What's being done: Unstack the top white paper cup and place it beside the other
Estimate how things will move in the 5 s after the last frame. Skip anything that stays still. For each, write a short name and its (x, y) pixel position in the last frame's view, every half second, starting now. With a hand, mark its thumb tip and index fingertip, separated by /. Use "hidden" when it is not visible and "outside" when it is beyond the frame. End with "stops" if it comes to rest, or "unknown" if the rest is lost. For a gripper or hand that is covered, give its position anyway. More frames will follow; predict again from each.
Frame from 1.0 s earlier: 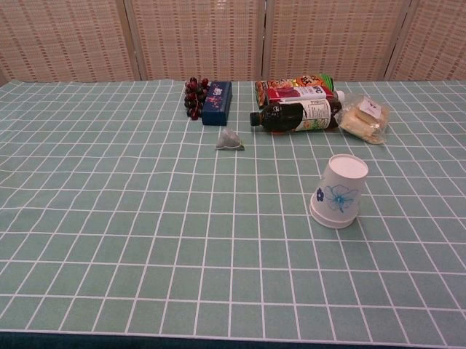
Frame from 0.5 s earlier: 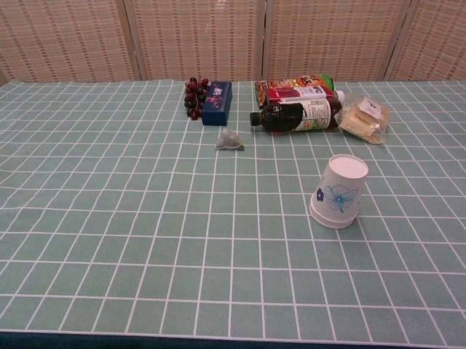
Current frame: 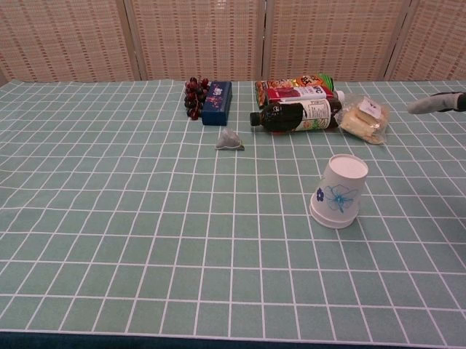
white paper cup with blue flower: (339, 189) (339, 189) (339, 189) (339, 189) (339, 189) (340, 185) (341, 176) (365, 129) (402, 137) (413, 167) (401, 187)
robot hand: (465, 173)/(408, 109) (413, 179)/(357, 110) (390, 185)/(339, 130) (373, 189)/(327, 140) (362, 188)/(326, 151) (360, 180)/(330, 152) (361, 170)/(334, 144) (390, 122)/(360, 92) (430, 132)/(398, 101) (439, 162)/(408, 134) (424, 182)/(397, 155)

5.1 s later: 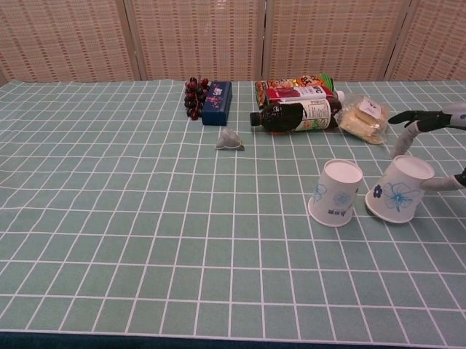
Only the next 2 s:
robot hand: (422, 185)/(395, 158) (423, 185)/(382, 128) (446, 159)/(398, 89) outside outside

